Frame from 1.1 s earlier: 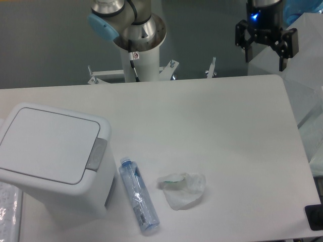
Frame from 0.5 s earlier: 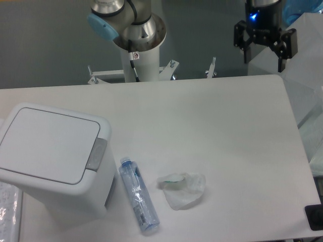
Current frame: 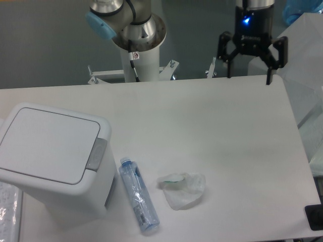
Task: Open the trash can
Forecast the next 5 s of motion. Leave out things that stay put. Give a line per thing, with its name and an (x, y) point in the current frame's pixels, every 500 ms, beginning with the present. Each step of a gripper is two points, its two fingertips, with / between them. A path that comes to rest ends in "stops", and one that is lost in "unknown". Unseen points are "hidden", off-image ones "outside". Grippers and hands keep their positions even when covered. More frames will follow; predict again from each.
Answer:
gripper: (267, 83)/(231, 77) (240, 97)/(199, 93) (210, 114)/(169, 113) (171, 144)/(131, 143) (151, 153)/(111, 151) (145, 158)/(105, 155) (142, 159)/(102, 156) (139, 160)/(100, 157) stops

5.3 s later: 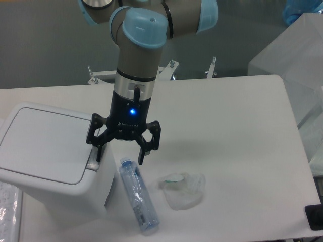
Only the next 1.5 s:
white trash can lid: (48, 145) (19, 125) (7, 120) (7, 120)
gripper: (139, 162)/(100, 159) (140, 164)/(101, 161) (143, 162)/(101, 158) (208, 145)/(167, 150)

